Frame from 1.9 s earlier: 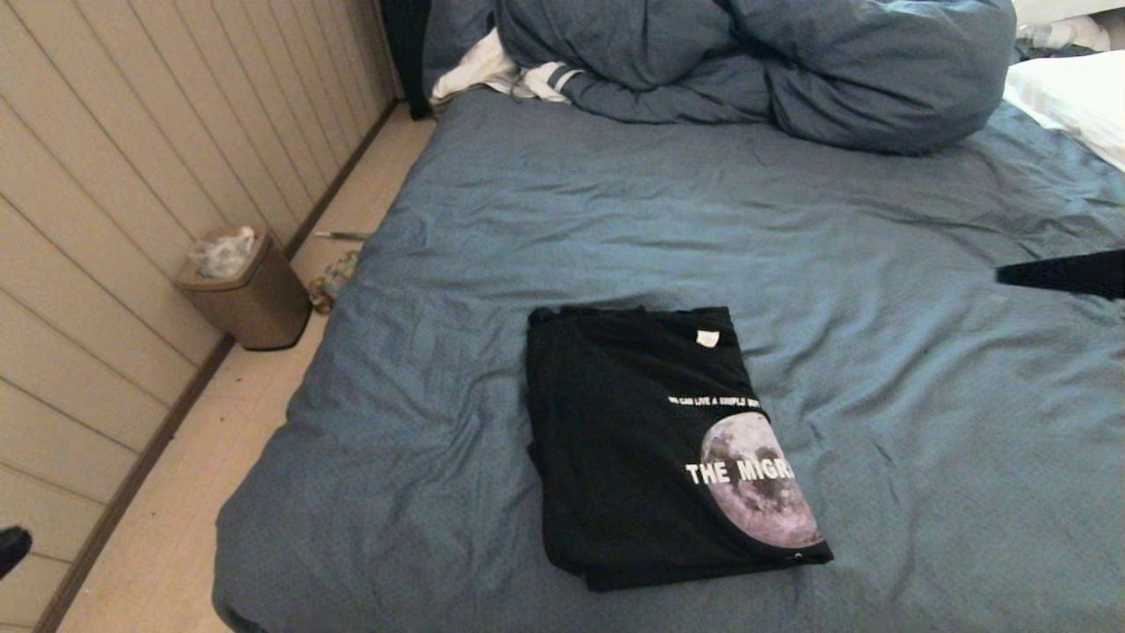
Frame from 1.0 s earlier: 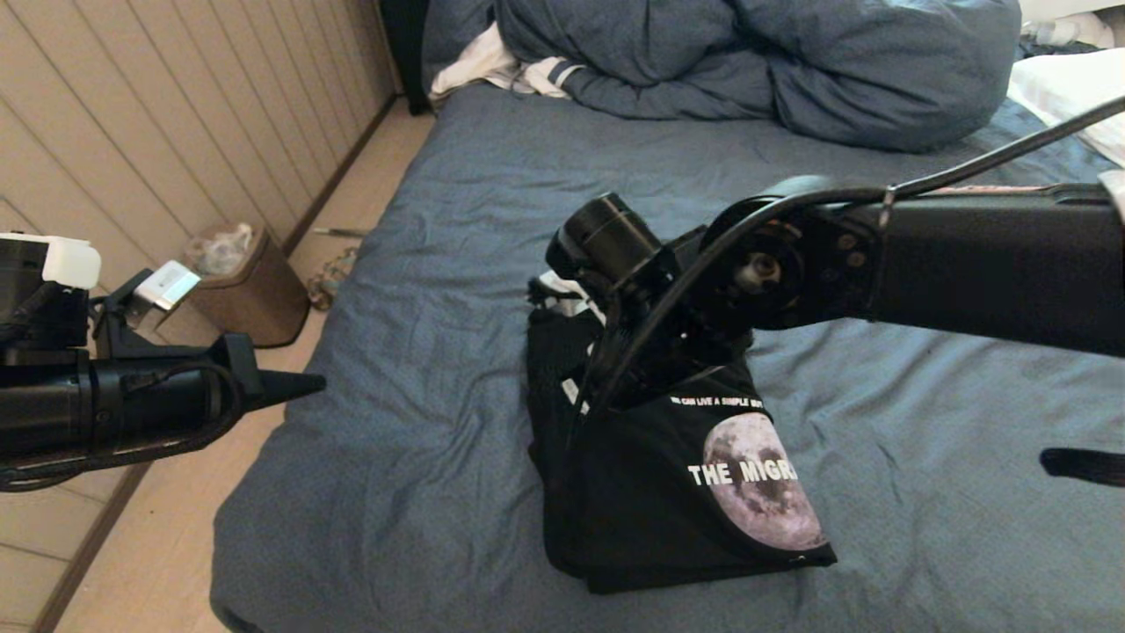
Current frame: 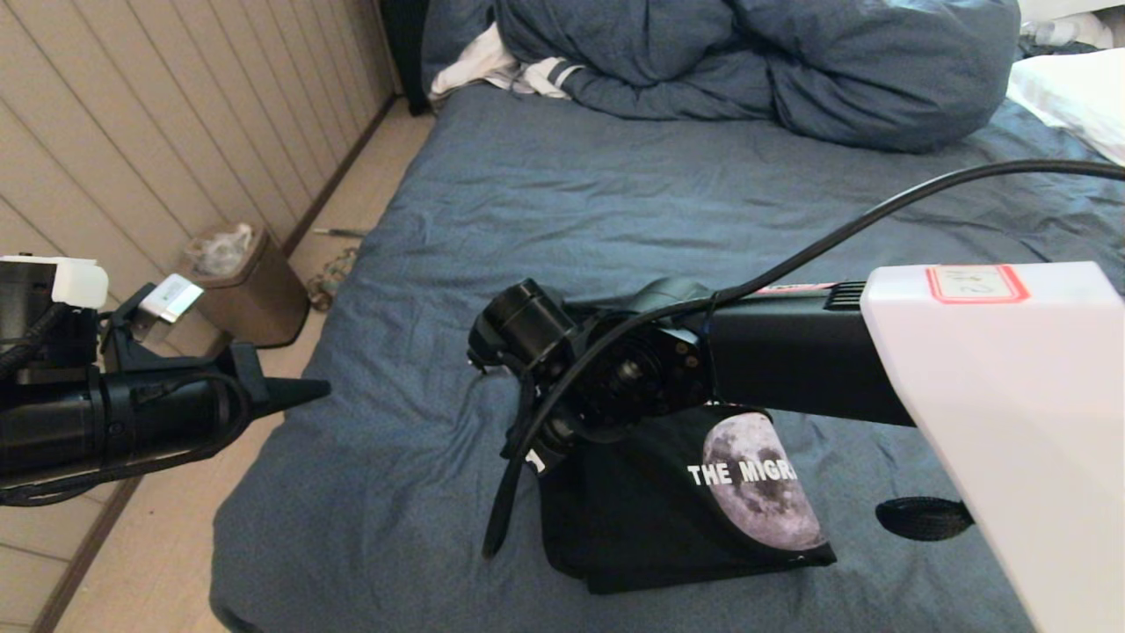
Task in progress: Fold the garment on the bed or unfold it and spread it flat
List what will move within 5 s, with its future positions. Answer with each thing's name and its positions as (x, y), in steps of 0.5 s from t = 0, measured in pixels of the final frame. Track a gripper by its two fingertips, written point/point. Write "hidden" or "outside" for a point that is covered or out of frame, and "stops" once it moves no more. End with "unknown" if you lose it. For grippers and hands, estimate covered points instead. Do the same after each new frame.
black T-shirt: (664, 450) (667, 450) (674, 447) (702, 438) (731, 430) (751, 430) (787, 443) (808, 450) stops
robot's left gripper: (323, 394)/(324, 393) (326, 395)/(327, 395) (327, 397)/(328, 397) (327, 399)/(328, 398) (327, 403)/(328, 402) (328, 406)/(329, 405) (329, 409)/(330, 408) stops
robot's right gripper: (522, 450)/(575, 403) (550, 426)/(552, 424) (573, 379)/(575, 377) (731, 300)/(733, 299) (918, 303)/(921, 302) (1004, 371)/(1008, 371) (1067, 435)/(1070, 436) (1088, 471)/(1104, 473) (1028, 370)/(1101, 378) (830, 269)/(871, 267) (727, 300)/(737, 298)

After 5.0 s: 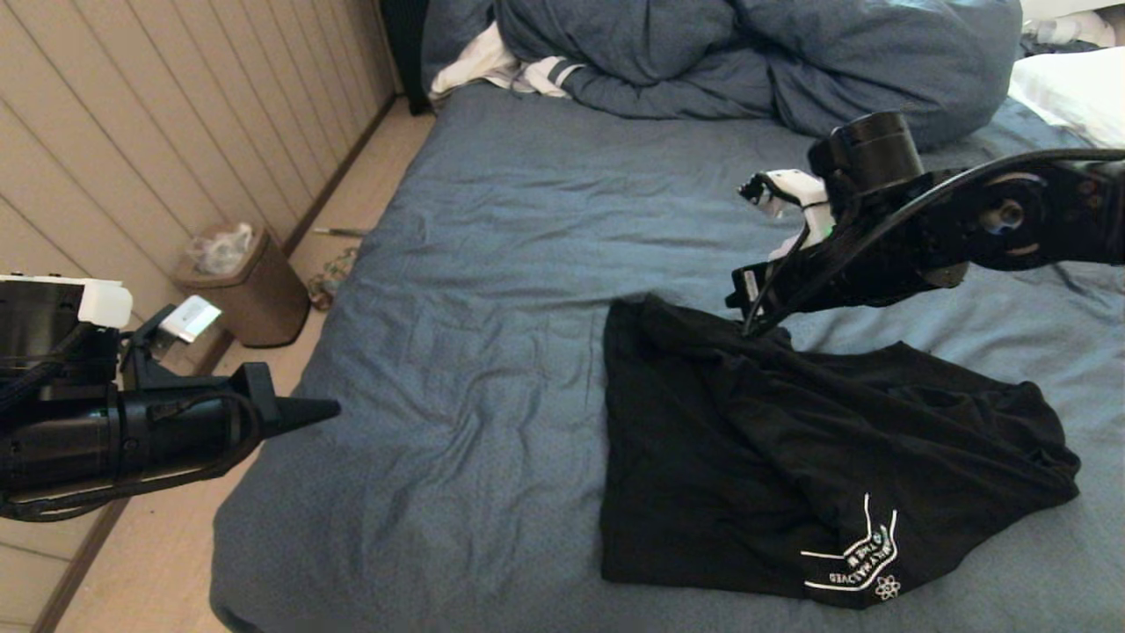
black T-shirt: (809, 450) (809, 449) (809, 449) (810, 446) (817, 439) (831, 443) (834, 456) (832, 459) (834, 464) (836, 476) (835, 478)
robot's left gripper: (334, 414)/(334, 414) (337, 417)/(338, 416) (341, 420)/(342, 419) (344, 422)/(344, 421) (346, 424)/(347, 424) (348, 425)/(349, 425) (353, 429)/(354, 428) (357, 431)/(358, 431) stops
robot's right gripper: (727, 300)/(737, 298) (665, 331)/(710, 316) (665, 333)/(697, 323) (710, 301)/(712, 301) (868, 260)/(870, 260) (1046, 322)/(1050, 322) (1067, 393)/(1070, 393) (1054, 431)/(1057, 431) (1088, 531)/(1091, 531) outside outside

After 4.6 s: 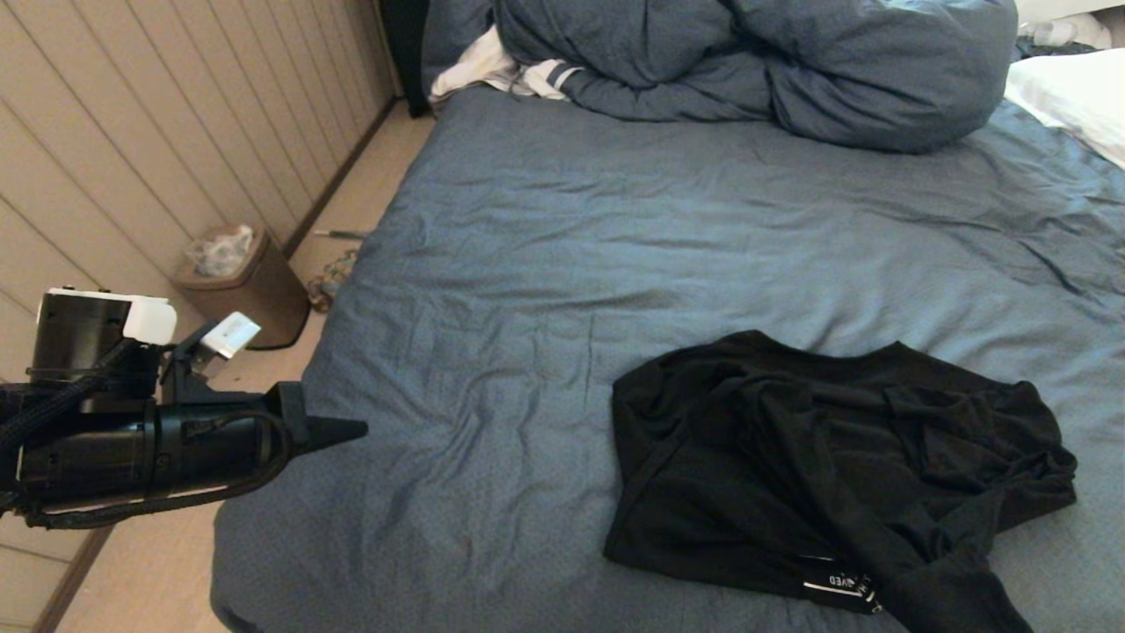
black T-shirt: (837, 478) (835, 478) (833, 478) (831, 478) (831, 478) (831, 478) (831, 478) (831, 478) (831, 477) (727, 431) (643, 410)
robot's left gripper: (362, 434)/(363, 434) (363, 435)/(364, 435) (381, 354)/(382, 354) (483, 251)/(484, 250) (620, 294)/(621, 294) (614, 345)/(654, 348) (624, 390)/(683, 402) (642, 408)/(676, 417) (640, 393)/(642, 393) (520, 319)/(522, 319) (415, 293)/(417, 292)
robot's right gripper: outside outside (1069, 482)/outside (976, 319)/(979, 320) (928, 334)/(930, 335) (927, 344)/(929, 344) (927, 349)/(929, 350) (929, 352)/(931, 353) (935, 349)/(937, 350) (925, 341)/(927, 341) (906, 334)/(908, 335)

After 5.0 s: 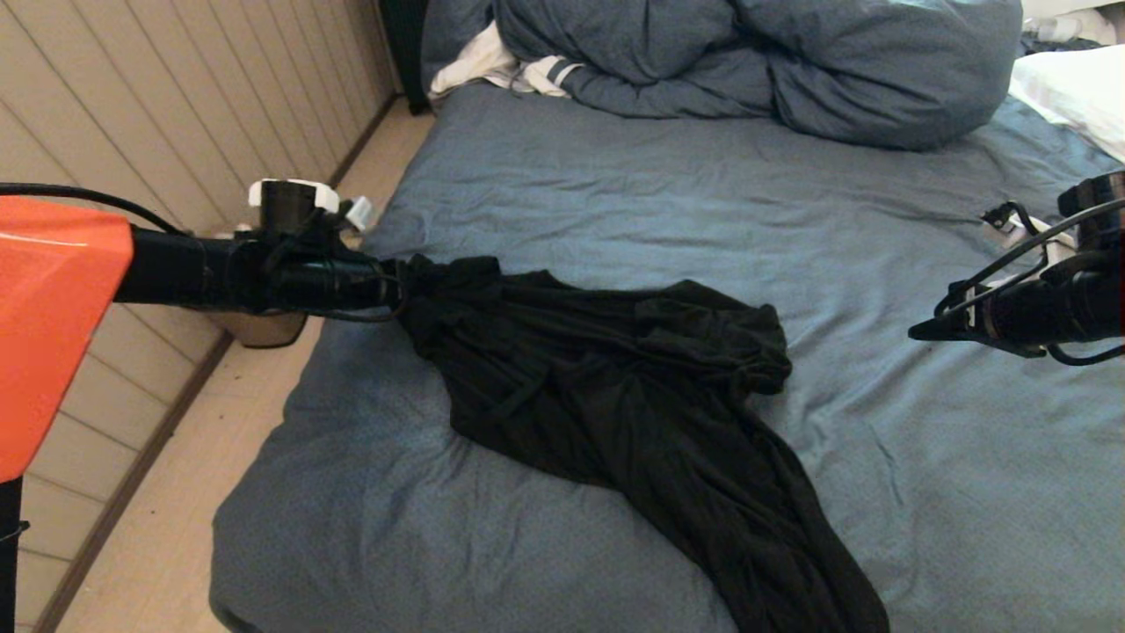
black T-shirt: (643, 410) (636, 408) (629, 406) (629, 406) (629, 406) (629, 406) (629, 406) (629, 408) (626, 415) (618, 437) (611, 448)
robot's left gripper: (415, 293)/(417, 292) (401, 299)/(414, 296) (380, 297)/(419, 288) (392, 302)/(445, 291) (506, 338)/(582, 348) (537, 362)/(619, 383) (549, 372)/(622, 391) (580, 382)/(582, 382) (577, 419)/(578, 419) (515, 567)/(516, 568) outside
robot's right gripper: (906, 334)/(908, 335) (902, 334)/(905, 335) (898, 334)/(900, 335) (868, 320)/(870, 321) (840, 301)/(842, 301) (837, 297)/(839, 297) stops

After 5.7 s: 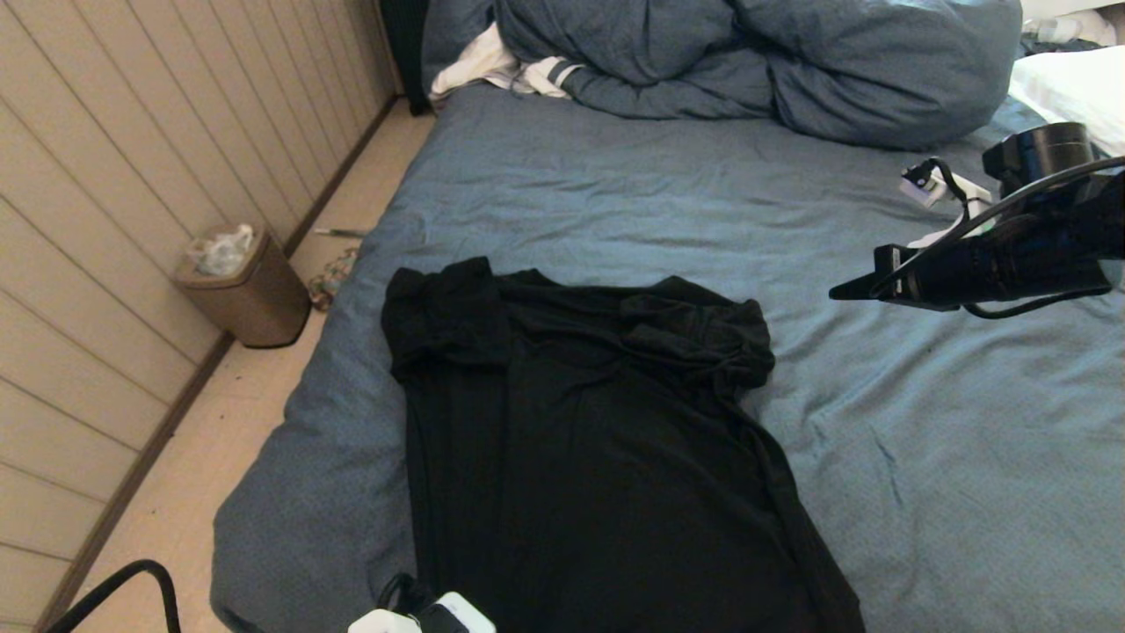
robot's left gripper: outside outside outside (426, 556)/(511, 597) (503, 362)/(505, 362) (487, 291)/(488, 291) (465, 280)/(496, 274) (458, 286)/(512, 277) (460, 294)/(500, 289) (473, 290)/(474, 290) (408, 264)/(409, 264)
robot's right gripper: (829, 294)/(831, 294) (826, 296)/(828, 296) (826, 296)/(828, 296) (826, 296)/(828, 296) (829, 293)/(831, 293) (828, 296)/(830, 297) (826, 301)/(828, 301) (819, 311)/(821, 312) (815, 316)/(817, 316) (812, 319)/(814, 320) (806, 325)/(808, 325)

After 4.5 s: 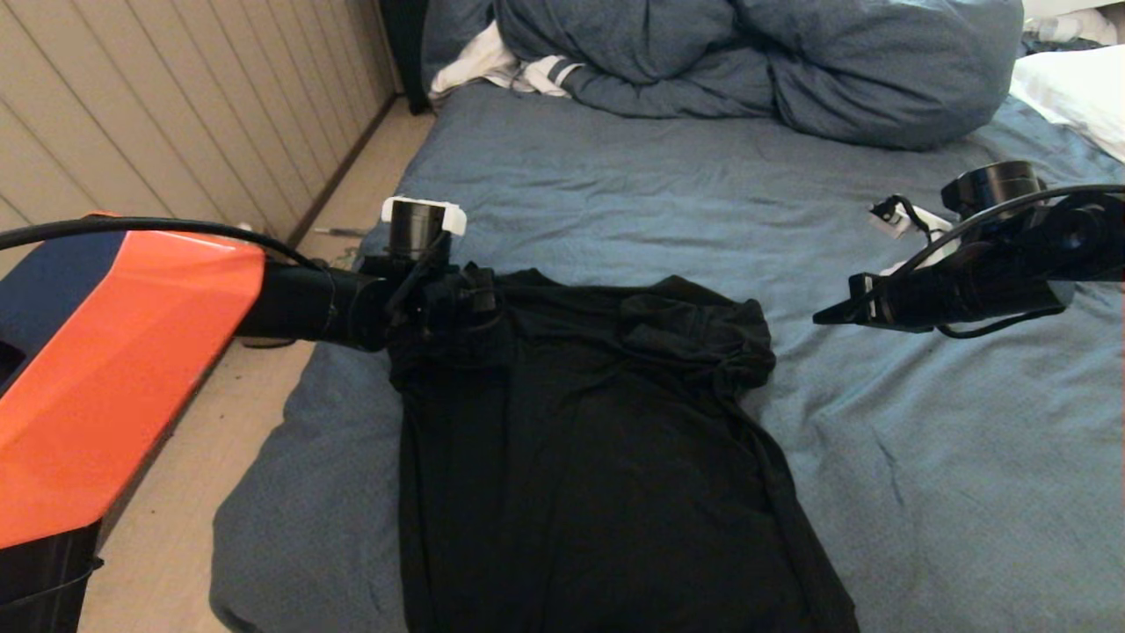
robot's left gripper: (474, 291)/(475, 290) (414, 264)/(415, 263) (336, 286)/(337, 286) (297, 299)/(298, 298) (261, 321)/(281, 314) (229, 301)/(281, 282) (335, 317)/(394, 298) (362, 328)/(419, 311) (302, 349)/(365, 327) (278, 352)/(345, 329) (272, 294)/(340, 267)

